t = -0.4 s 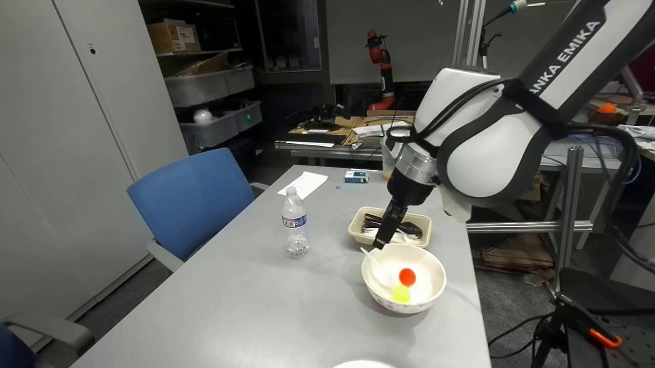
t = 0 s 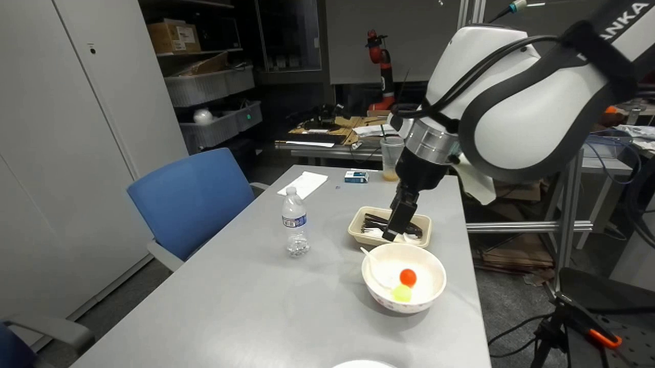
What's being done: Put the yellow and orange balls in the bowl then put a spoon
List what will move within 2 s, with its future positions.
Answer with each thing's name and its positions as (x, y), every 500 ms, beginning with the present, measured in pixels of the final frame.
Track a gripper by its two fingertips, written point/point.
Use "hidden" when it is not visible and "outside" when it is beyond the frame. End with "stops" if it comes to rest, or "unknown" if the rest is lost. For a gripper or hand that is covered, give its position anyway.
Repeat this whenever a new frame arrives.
gripper: (394, 210)/(388, 238) (402, 202)/(400, 234) stops

